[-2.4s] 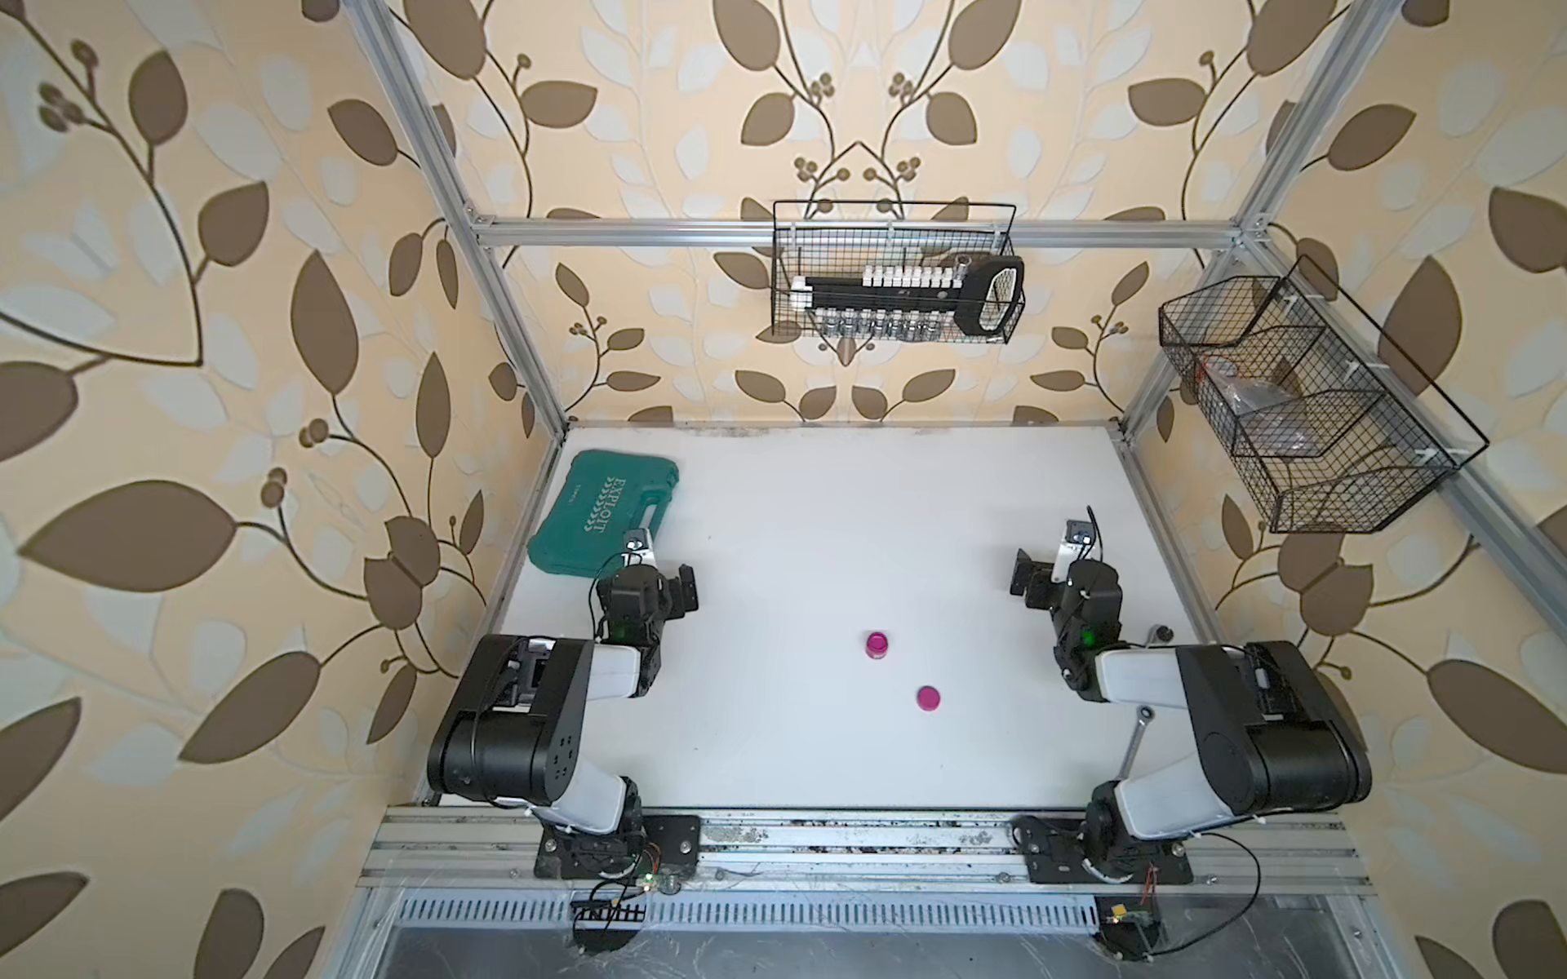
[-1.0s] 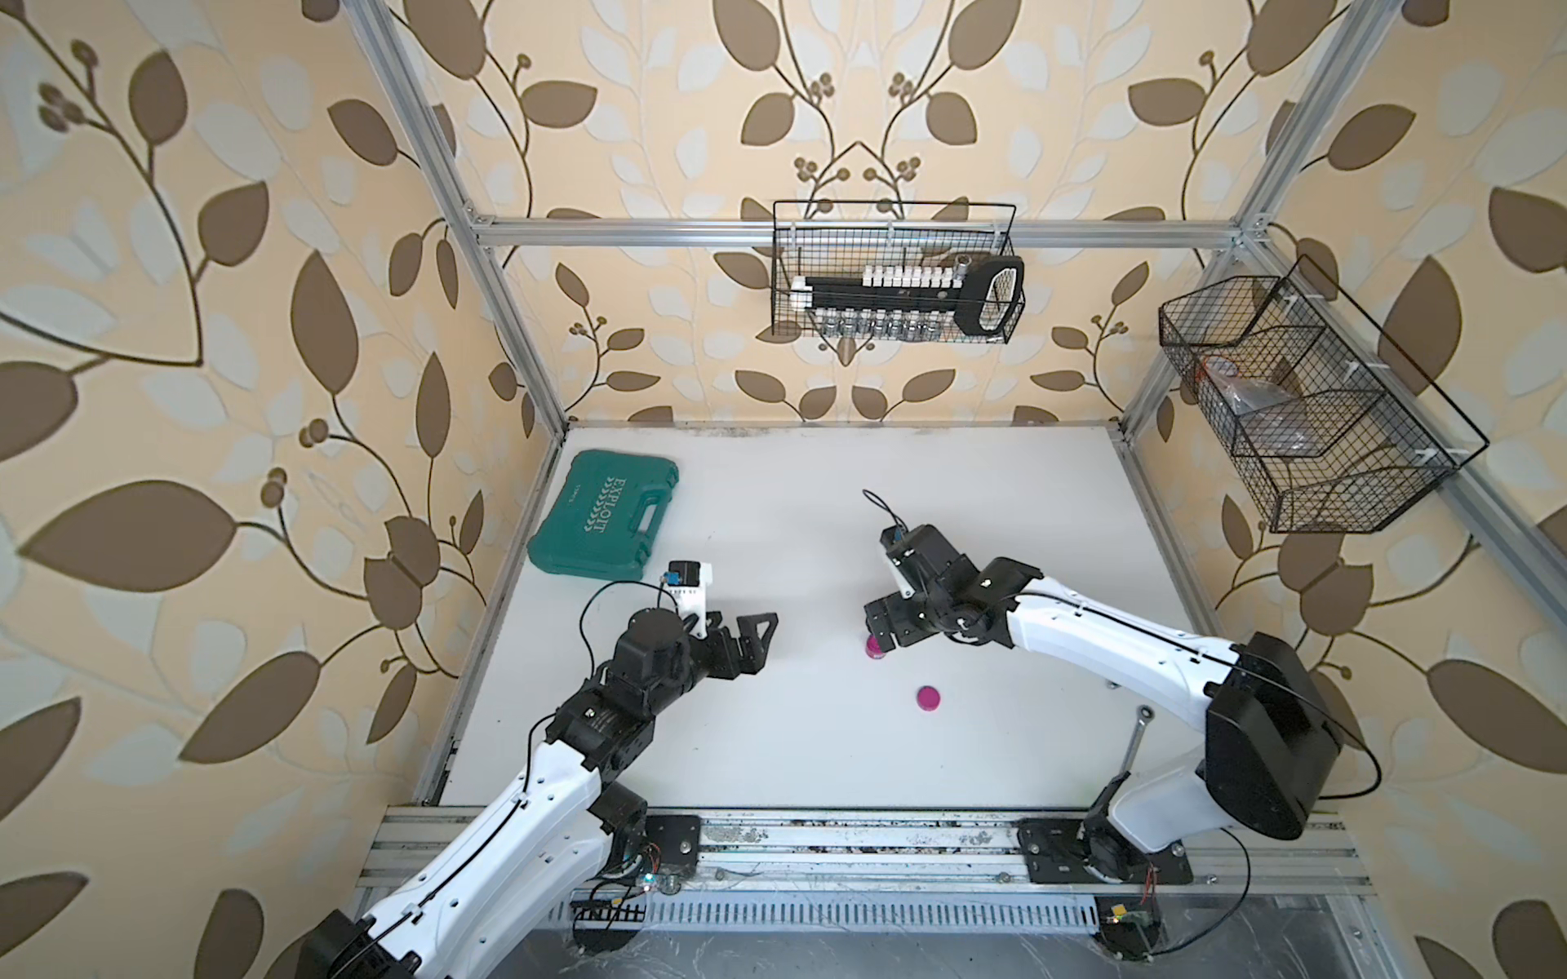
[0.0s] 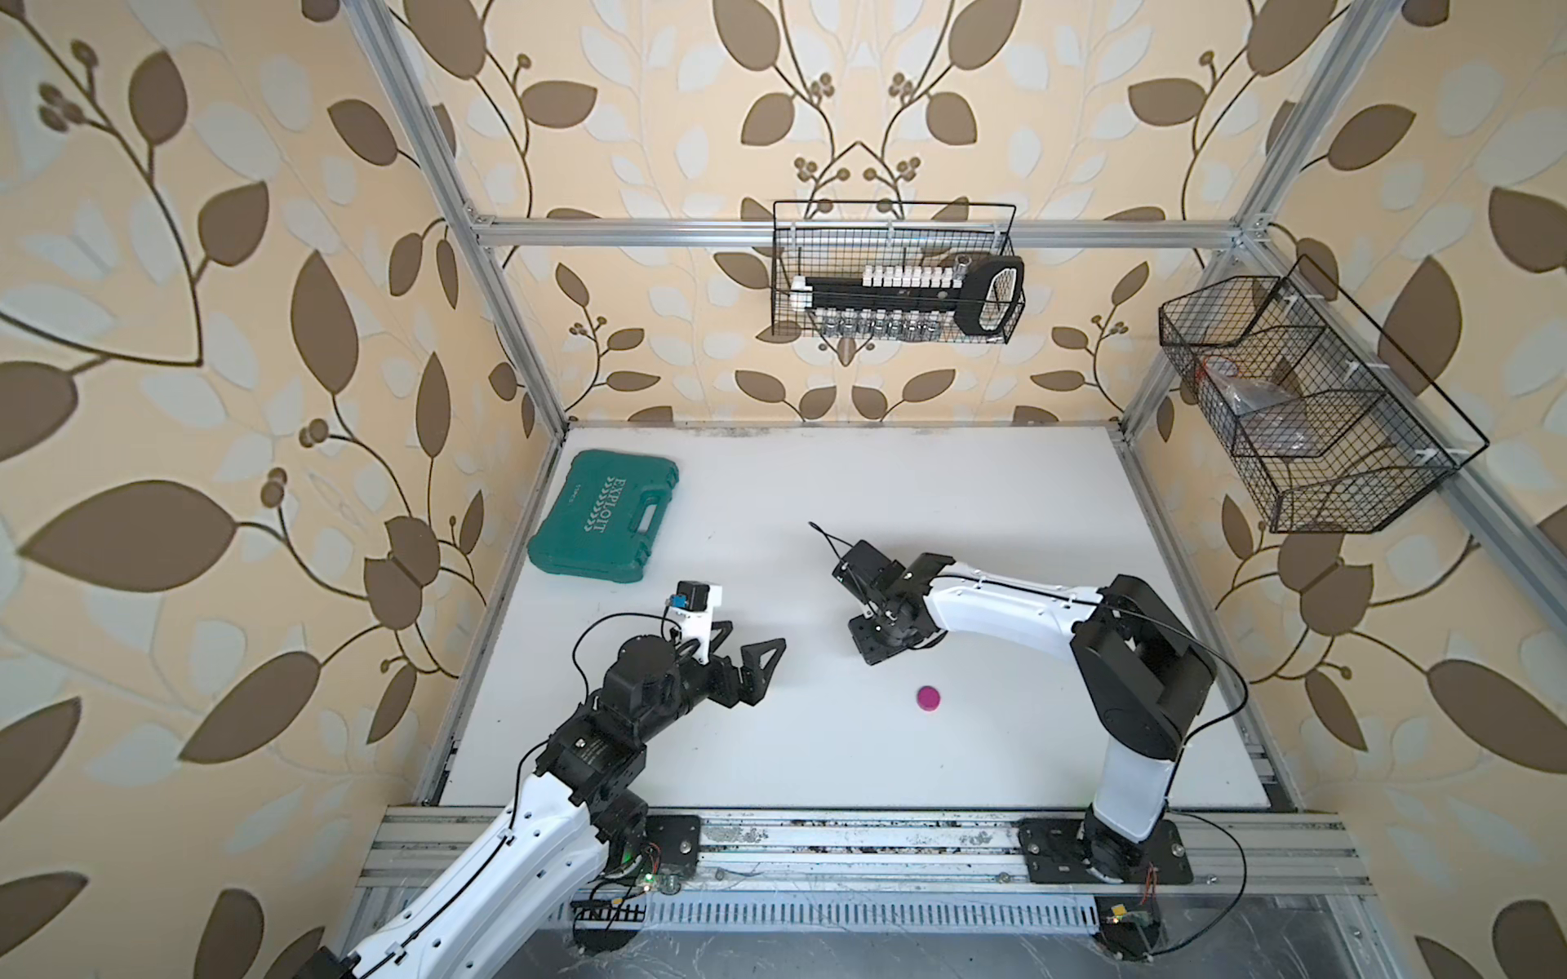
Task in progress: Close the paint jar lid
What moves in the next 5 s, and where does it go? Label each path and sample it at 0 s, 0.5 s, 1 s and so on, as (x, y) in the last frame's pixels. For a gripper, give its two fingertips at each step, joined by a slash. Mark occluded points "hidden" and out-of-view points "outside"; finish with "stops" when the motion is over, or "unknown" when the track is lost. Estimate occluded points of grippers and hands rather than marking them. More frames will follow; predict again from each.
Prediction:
magenta paint jar: hidden hidden hidden (864, 647) (852, 662) (844, 672) (839, 676) stops
robot's left gripper: (733, 627)/(783, 644) (733, 627)/(783, 644) (791, 640)/(829, 680) (825, 645)/(855, 703) (826, 649)/(853, 697) (829, 652)/(852, 695) (836, 667)/(848, 690) stops
robot's right gripper: (867, 649)/(890, 638) (870, 647)/(885, 640) (875, 629)/(890, 622) (848, 664)/(861, 657) (840, 673)/(853, 666) (835, 676)/(847, 669) (830, 680)/(843, 674) (831, 682)/(843, 676) (829, 681)/(842, 674) (823, 681)/(851, 667) (925, 650)/(964, 642)

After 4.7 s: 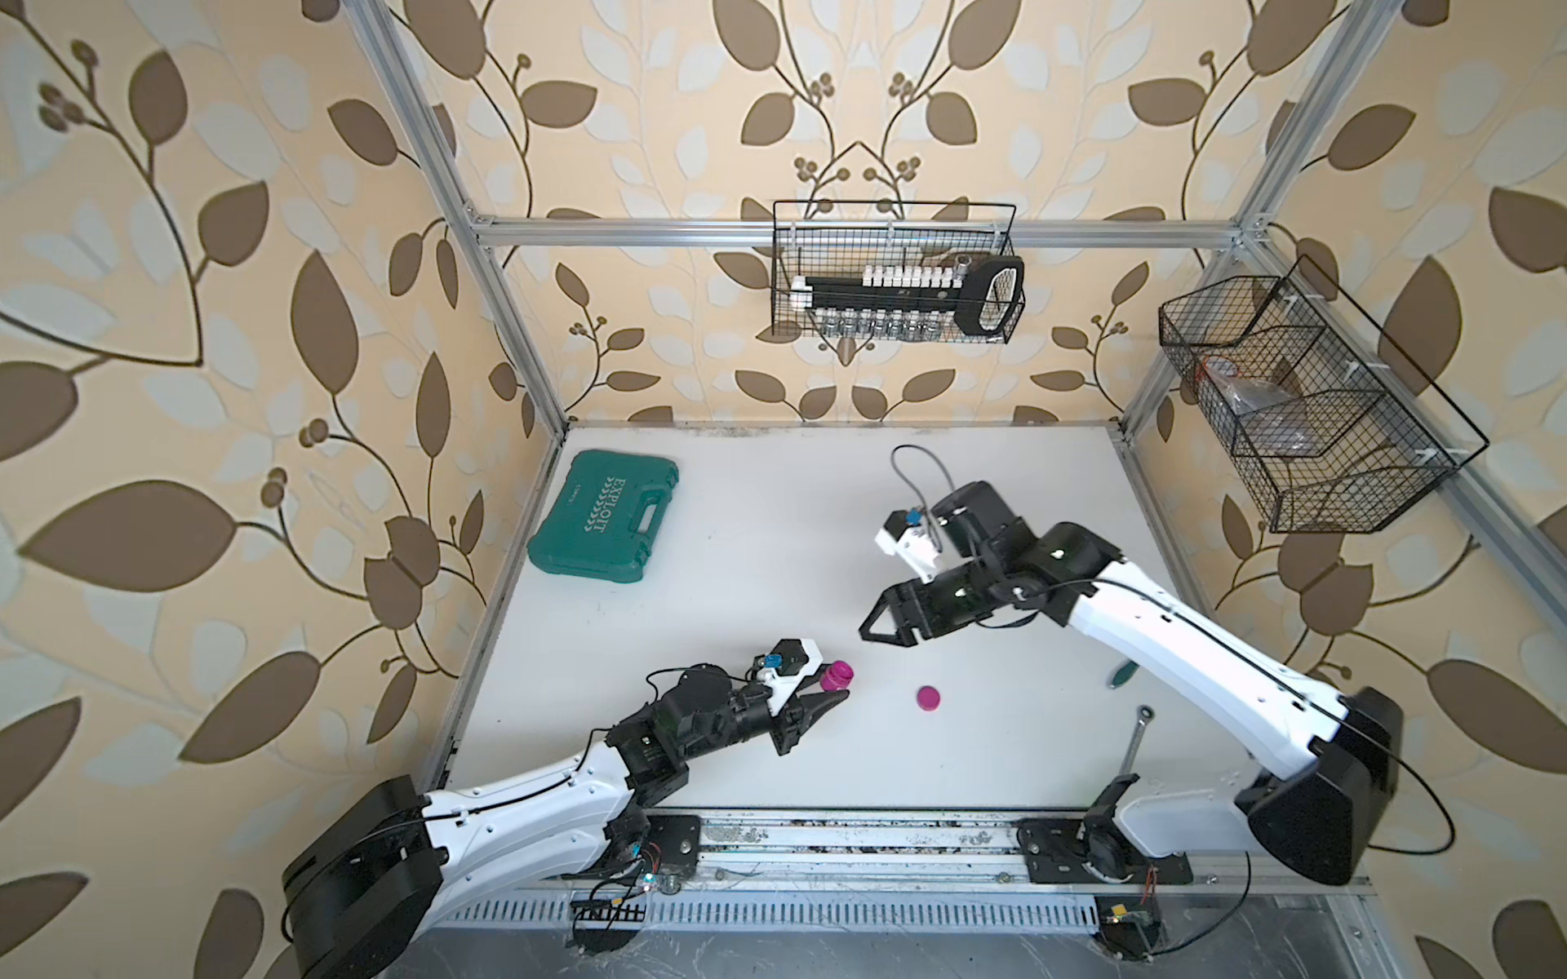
magenta jar lid: (928, 698) (928, 698) (928, 698) hidden hidden hidden (920, 648) (872, 675) (853, 680) (845, 678) (840, 680)
robot's right gripper: (865, 633)/(899, 623) (937, 694)/(977, 684) (926, 699)/(959, 688) (919, 703)/(945, 692) (922, 703)/(943, 695) (926, 694)/(944, 688) (906, 642)/(919, 634) (860, 684)/(871, 674) (846, 690)/(857, 681) (837, 683)/(848, 675) (832, 686)/(843, 678)

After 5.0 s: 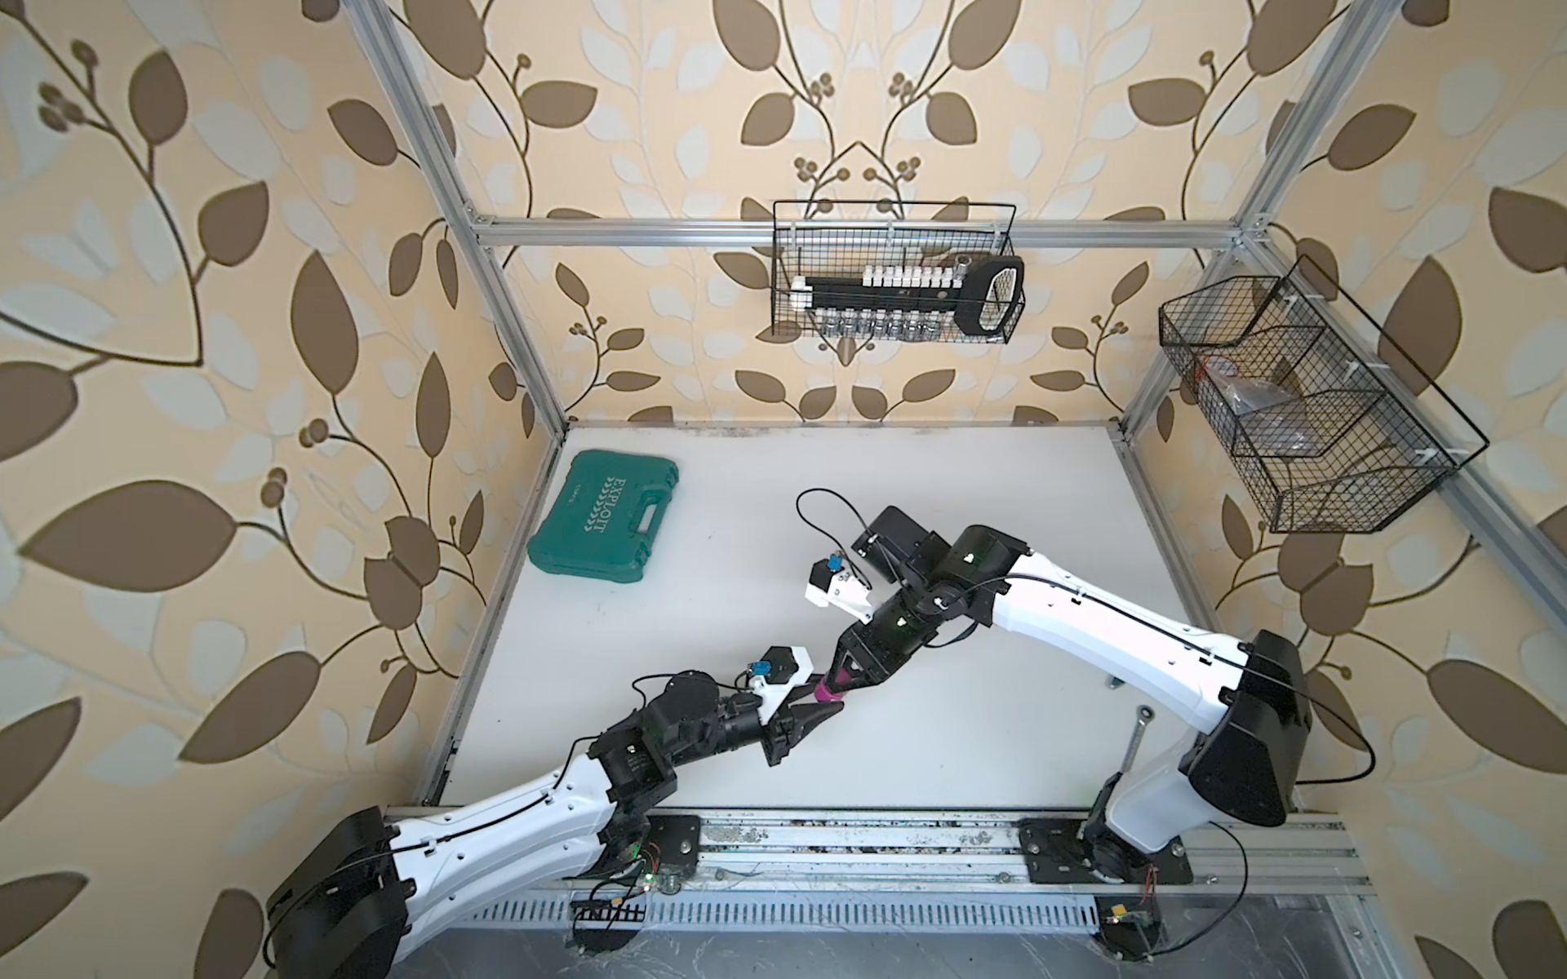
robot's right gripper: (832, 686)/(843, 678) (831, 699)/(841, 688) (835, 718)/(841, 705) (831, 717)/(839, 704) (815, 698)/(827, 689) (797, 695)/(819, 681) (829, 677)/(857, 648) (859, 676)/(867, 628) (837, 705)/(829, 659) stops

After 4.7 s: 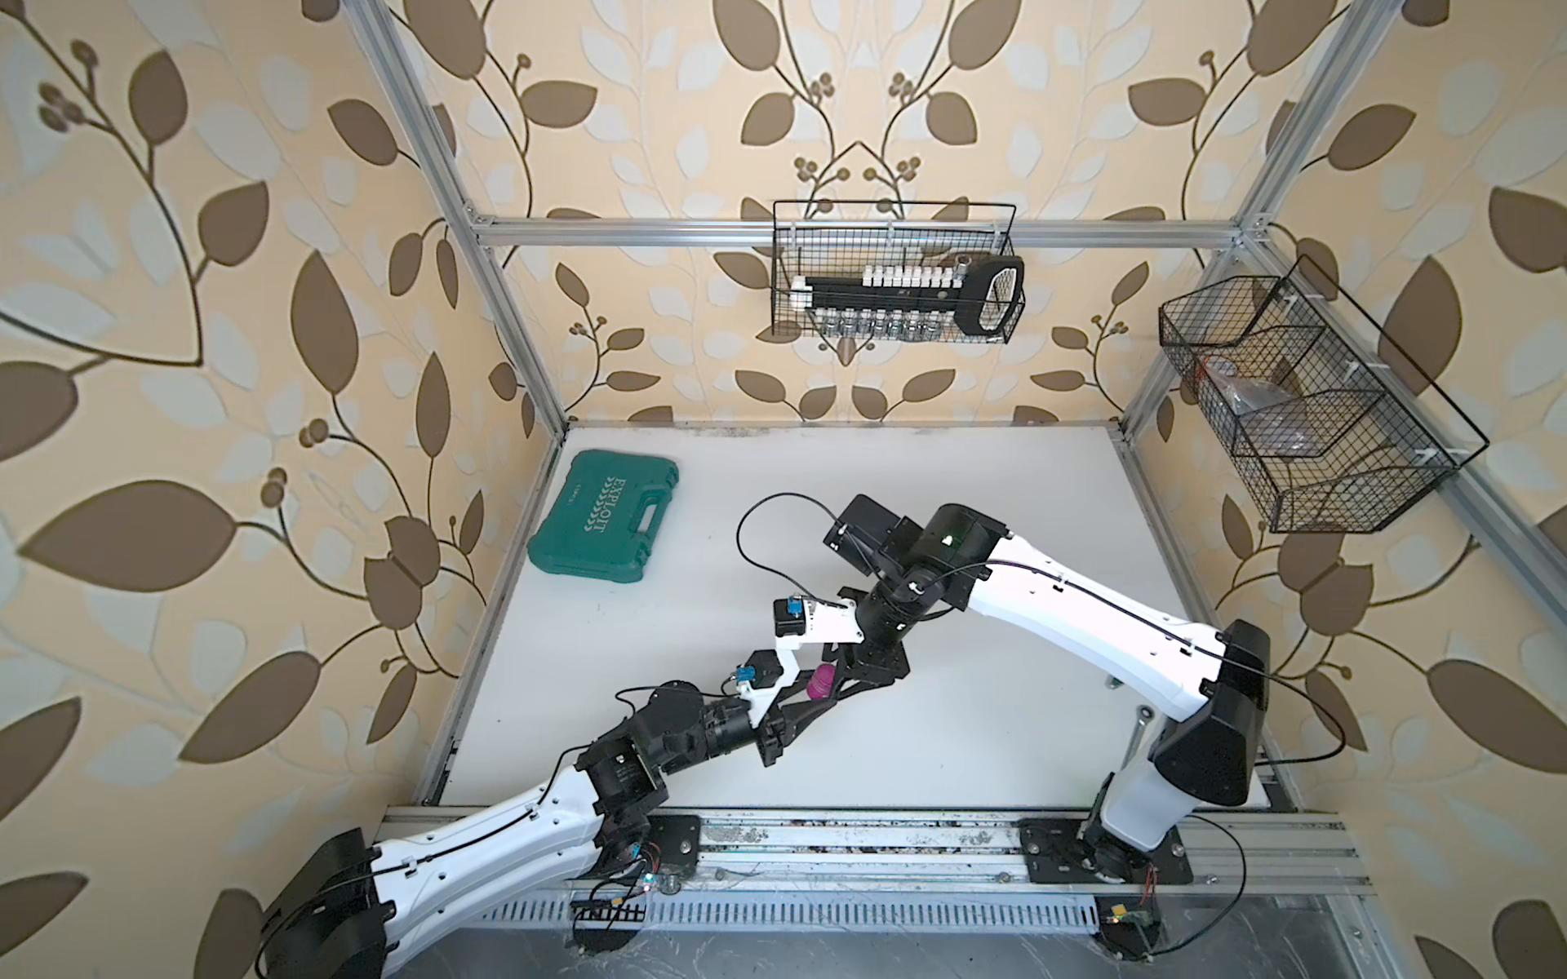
robot's right gripper: (834, 696)/(828, 662) (829, 691)/(825, 665) (825, 693)/(825, 674) (812, 696)/(820, 683) (805, 691)/(830, 665) (849, 667)/(863, 630) (839, 704)/(831, 662) (826, 701)/(817, 664) (821, 693)/(817, 672) (814, 691)/(817, 676) (796, 695)/(814, 675)

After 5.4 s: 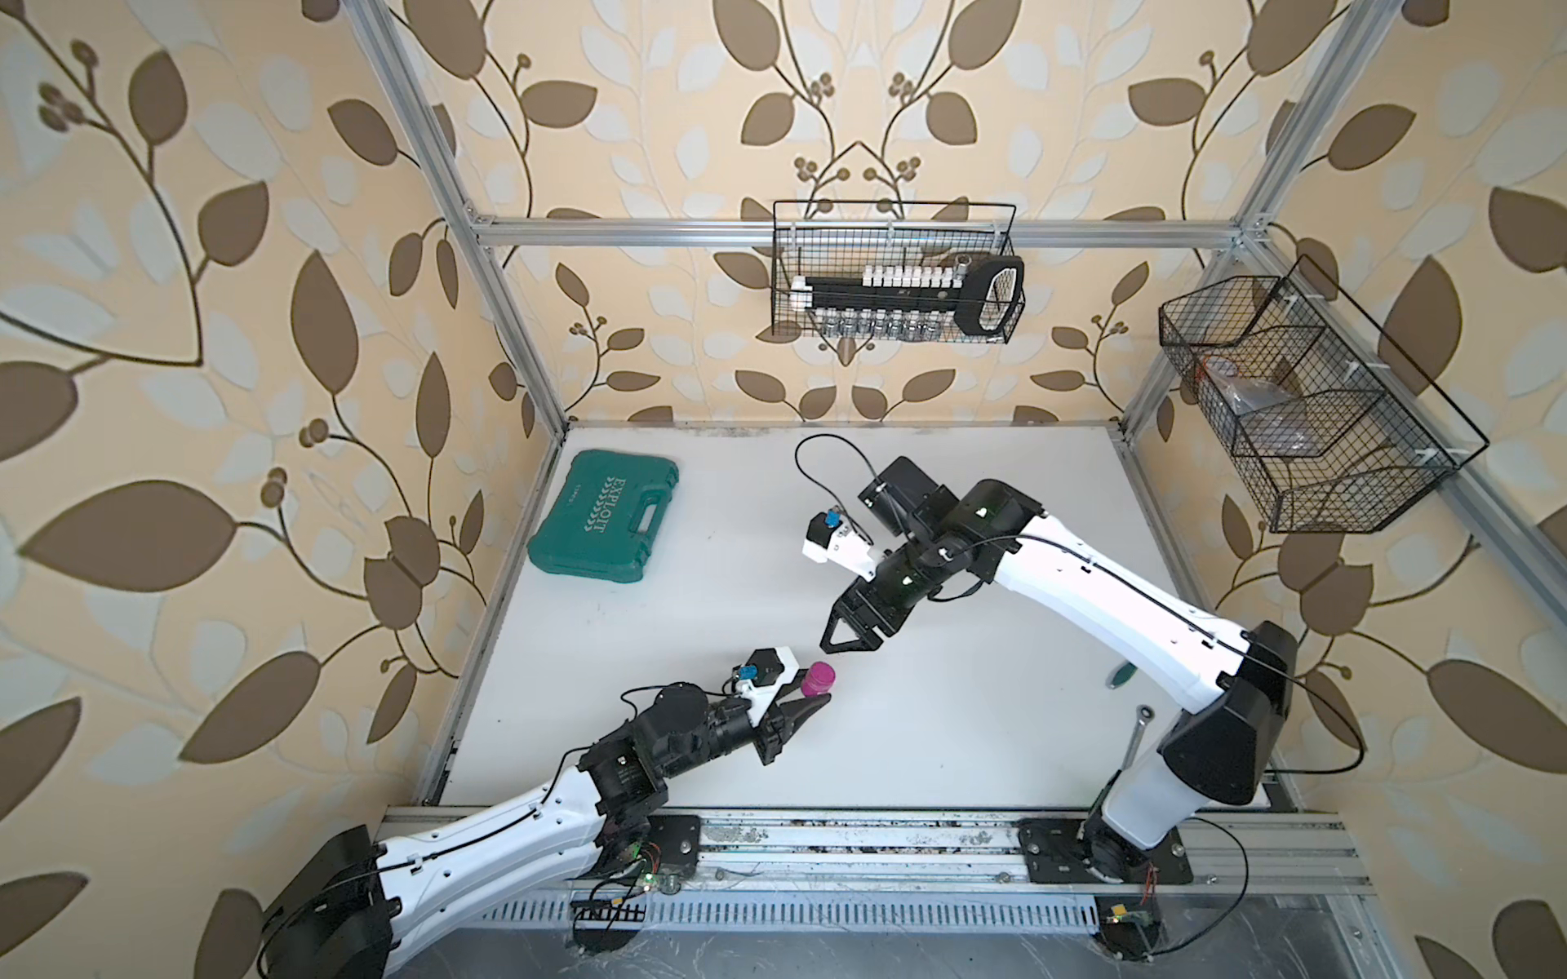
robot's right gripper: (826, 646)/(850, 616) (850, 682)/(846, 640) (830, 698)/(819, 659) (823, 685)/(818, 667) (811, 687)/(814, 673) (792, 689)/(810, 671) (834, 644)/(859, 614) (852, 659)/(870, 626) (837, 693)/(830, 648) (828, 694)/(819, 661) (827, 688)/(821, 662)

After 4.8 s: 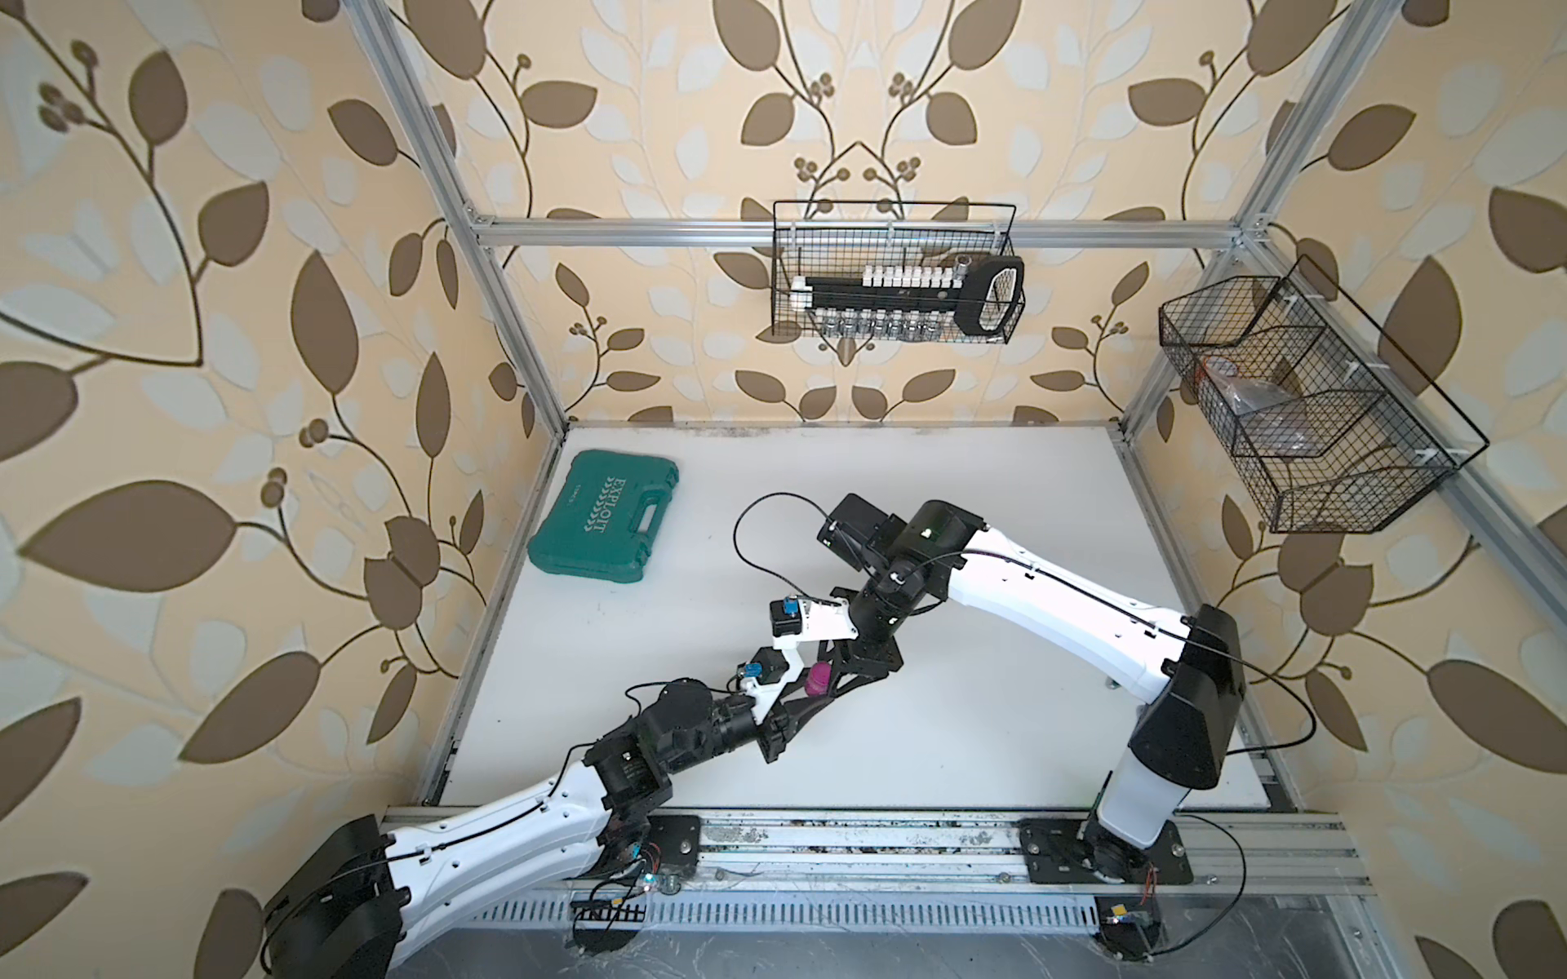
magenta paint jar: (815, 683) (815, 685) (810, 688) (812, 680) (813, 673) (817, 668) (822, 662) (827, 654) (828, 649) (828, 645) (820, 638)
magenta jar lid: (820, 676) (820, 678) (818, 680) (818, 673) (818, 666) (822, 660) (827, 655) (832, 649) (830, 645) (830, 640) (824, 633)
robot's left gripper: (821, 673)/(832, 694) (820, 674)/(831, 694) (815, 680)/(826, 700) (811, 670)/(823, 689) (816, 667)/(828, 686) (818, 658)/(830, 678) (824, 656)/(836, 675) (831, 644)/(844, 664) stops
robot's right gripper: (831, 693)/(823, 663) (826, 684)/(822, 666) (817, 687)/(819, 671) (793, 683)/(813, 660) (859, 625)/(883, 608) (857, 643)/(866, 654) (846, 645)/(851, 663) (832, 633)/(834, 657) (837, 635)/(837, 651) (838, 635)/(838, 646) (851, 620)/(859, 641)

